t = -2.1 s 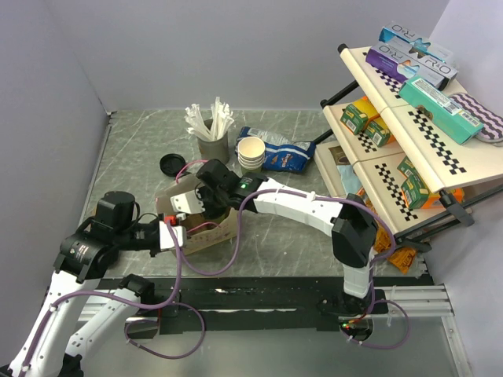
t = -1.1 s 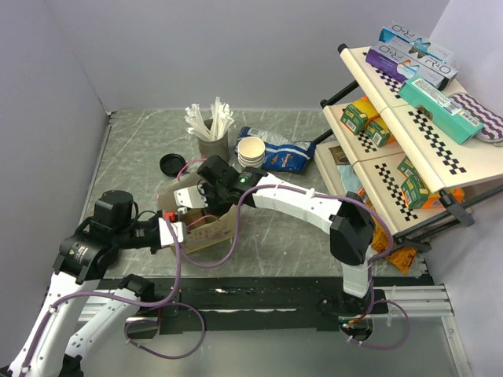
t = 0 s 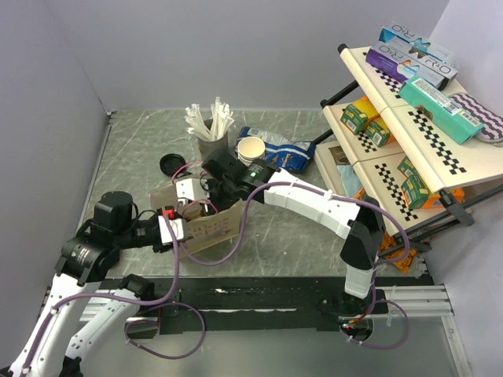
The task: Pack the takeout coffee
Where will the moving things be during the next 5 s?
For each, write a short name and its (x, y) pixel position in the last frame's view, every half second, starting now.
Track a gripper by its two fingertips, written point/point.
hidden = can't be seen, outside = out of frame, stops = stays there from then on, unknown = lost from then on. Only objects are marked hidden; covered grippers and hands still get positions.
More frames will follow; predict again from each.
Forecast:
brown paper bag with pink handles: (196, 214) (196, 215) (197, 214) (196, 213) (195, 212) (195, 212) (195, 216) (195, 223) (195, 233) (197, 245) (194, 254)
coffee cup with black lid: (214, 212) (214, 211) (215, 209) (215, 208) (215, 208) (215, 208) hidden hidden hidden (222, 244) (221, 250)
brown cardboard cup carrier: (201, 225) (201, 225) hidden hidden hidden hidden hidden (198, 226) (198, 232) (200, 239) (199, 243)
robot's left gripper: (191, 221)/(193, 236) (186, 206)/(193, 229) (175, 190)/(187, 216) (163, 159)/(182, 188) (162, 138)/(184, 160) (167, 165)/(180, 177) (182, 189)/(183, 190) (181, 194)/(181, 194) (183, 203)/(183, 203) (184, 213)/(184, 213) (184, 221)/(184, 221)
robot's right gripper: (218, 200)/(218, 200) (215, 191)/(215, 191) (216, 179)/(216, 179) (225, 159)/(229, 142) (237, 171)/(242, 143) (237, 195)/(238, 164) (229, 212)/(227, 181) (234, 241)/(225, 211) (241, 253)/(228, 222) (262, 244)/(254, 210) (253, 223)/(252, 190)

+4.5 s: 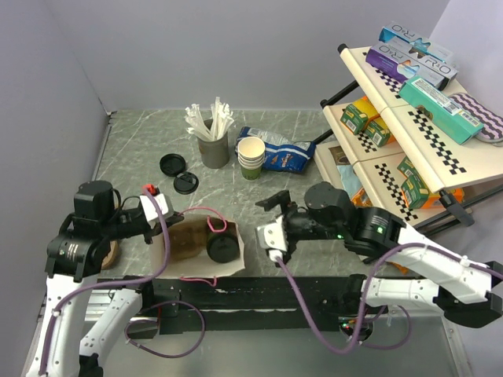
brown paper bag with pink handles: (197, 247) (194, 254) (191, 262) (191, 263) (193, 239) (194, 227) stops
coffee cup with black lid: (222, 244) (221, 250) (219, 256) (219, 257) (219, 245) (219, 235) stops
robot's left gripper: (184, 216)/(184, 216) (184, 221)/(184, 221) (183, 230)/(183, 230) (182, 246)/(182, 246) (189, 218)/(190, 221) (181, 172)/(196, 195) (163, 151)/(184, 173) (147, 147)/(173, 166) (141, 146)/(169, 164) stops
robot's right gripper: (261, 238)/(255, 204) (251, 219)/(252, 185) (236, 209)/(241, 177) (235, 207)/(240, 178) (235, 183)/(244, 156) (224, 144)/(237, 122) (218, 113)/(228, 103) (220, 114)/(226, 108) (225, 120)/(232, 114) (222, 114)/(227, 109) (222, 116)/(226, 112)

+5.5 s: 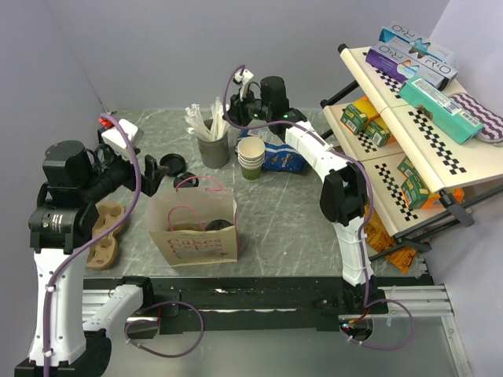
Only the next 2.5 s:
white wrapped straw: (219, 131) (219, 129) (219, 127) (218, 122) (214, 141) (207, 199)
robot's left gripper: (140, 150)/(167, 167) (140, 151)/(167, 167) (141, 153)/(168, 169) (137, 144)/(166, 160) (101, 130)/(137, 135) (98, 130)/(135, 135)
robot's right gripper: (222, 117)/(225, 114) (221, 118)/(224, 116) (223, 119)/(223, 119) (233, 80)/(233, 80) (228, 132)/(228, 132) (204, 180)/(208, 156)

